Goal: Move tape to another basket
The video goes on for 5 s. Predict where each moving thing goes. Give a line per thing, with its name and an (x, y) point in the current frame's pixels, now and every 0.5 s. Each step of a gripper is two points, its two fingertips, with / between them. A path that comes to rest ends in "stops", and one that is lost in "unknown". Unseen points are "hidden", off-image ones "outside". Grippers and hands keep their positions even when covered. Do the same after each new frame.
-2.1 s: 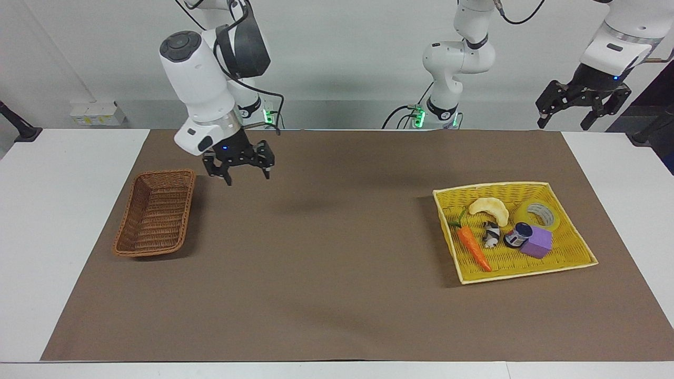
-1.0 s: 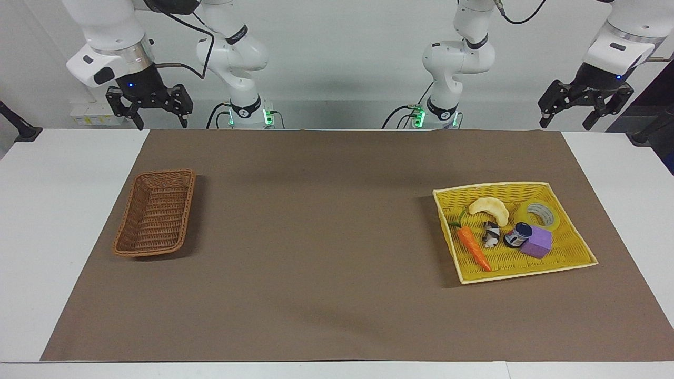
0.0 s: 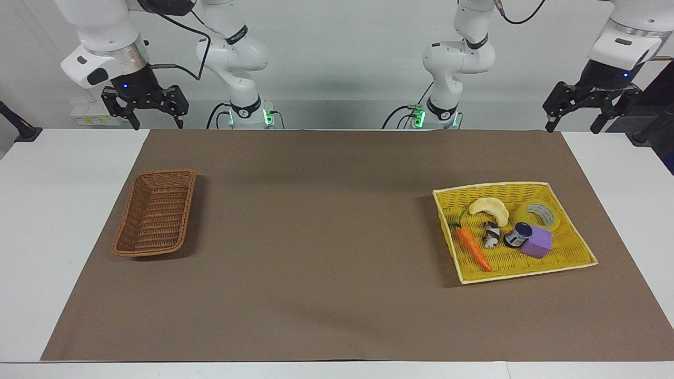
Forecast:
yellow tape roll: (537, 216) (537, 216) (537, 216) (537, 216) (537, 216) (537, 216) (537, 216) (534, 213) (530, 208) (535, 201) (496, 191)
robot's left gripper: (552, 130)/(593, 131) (545, 129)/(586, 131) (545, 130)/(586, 132) (551, 150)/(592, 155) (549, 177)/(585, 188) (549, 202)/(581, 216) (540, 206)/(568, 221) (537, 211)/(558, 222) (541, 215)/(547, 219) (553, 202)/(560, 206) (512, 196)/(519, 200)

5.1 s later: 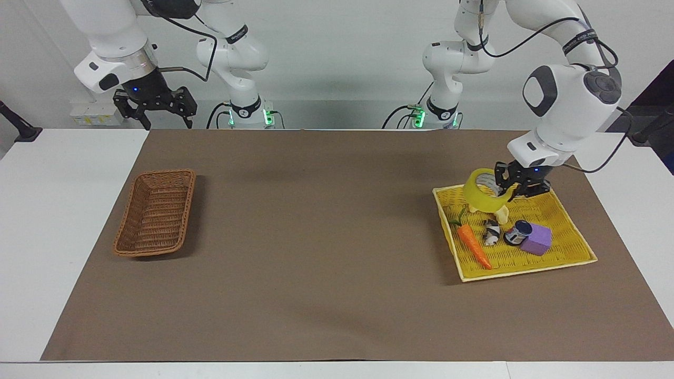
yellow tape roll: (487, 189) (443, 187) (422, 185) (396, 182) (382, 181) (375, 180) (369, 180) (367, 179) stops
robot's left gripper: (502, 197)/(509, 200) (452, 193)/(459, 196) (419, 188)/(426, 191) (403, 188)/(410, 191) (392, 186)/(399, 189) (382, 187)/(389, 189) (381, 187)/(387, 189) (378, 186)/(385, 189) (377, 185)/(384, 188) stops

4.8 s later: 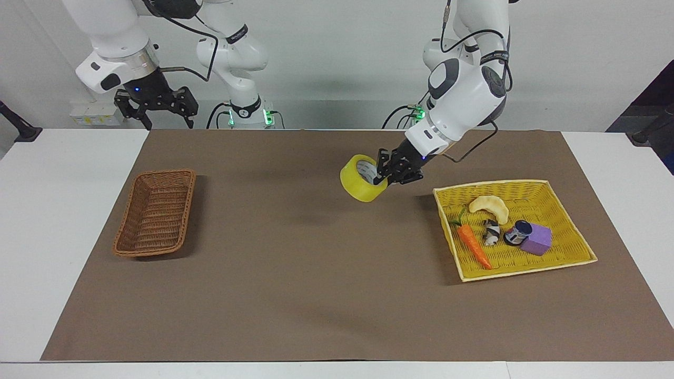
yellow tape roll: (363, 178) (361, 177) (359, 176) (353, 173) (351, 172) (352, 175) (352, 177) (352, 177) (347, 170) (345, 171) (310, 184)
robot's left gripper: (375, 184)/(381, 187) (373, 183)/(379, 186) (371, 182)/(377, 185) (362, 178)/(369, 182) (362, 178)/(368, 181) (363, 181)/(370, 184) (363, 183)/(370, 186) (361, 180)/(378, 189) (358, 174)/(385, 188) (377, 162)/(404, 175) (434, 169)/(468, 176)
robot's right gripper: (151, 127)/(190, 126) (159, 132)/(196, 129) (212, 164)/(243, 155) (276, 194)/(306, 182) (316, 194)/(346, 180) (325, 187)/(352, 174) (334, 176)/(351, 168) (334, 174)/(349, 167) (335, 175)/(337, 174) (312, 184)/(314, 184) (269, 194)/(271, 194)

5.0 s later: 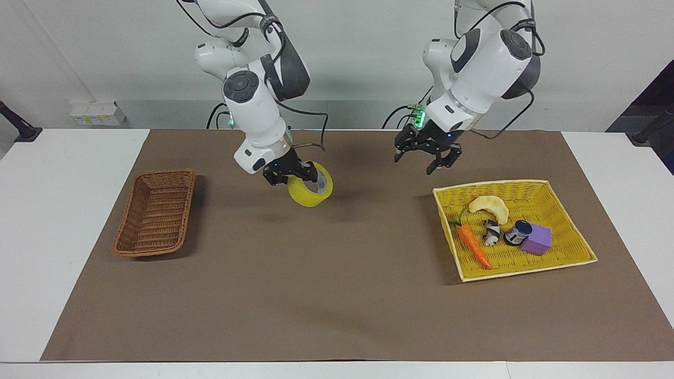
yellow tape roll: (310, 184) (208, 198) (180, 195) (154, 190) (152, 193) stops
robot's left gripper: (436, 169)/(469, 176) (504, 149)/(543, 154) (520, 129)/(560, 135) stops
robot's right gripper: (268, 194)/(270, 194) (194, 198)/(196, 198) (151, 190)/(152, 190) (127, 183)/(149, 189) (119, 188)/(154, 196) (124, 177)/(159, 182) (124, 151)/(163, 156) (118, 151)/(156, 157) (131, 152)/(170, 156) (125, 139)/(165, 144) (128, 128)/(170, 131)

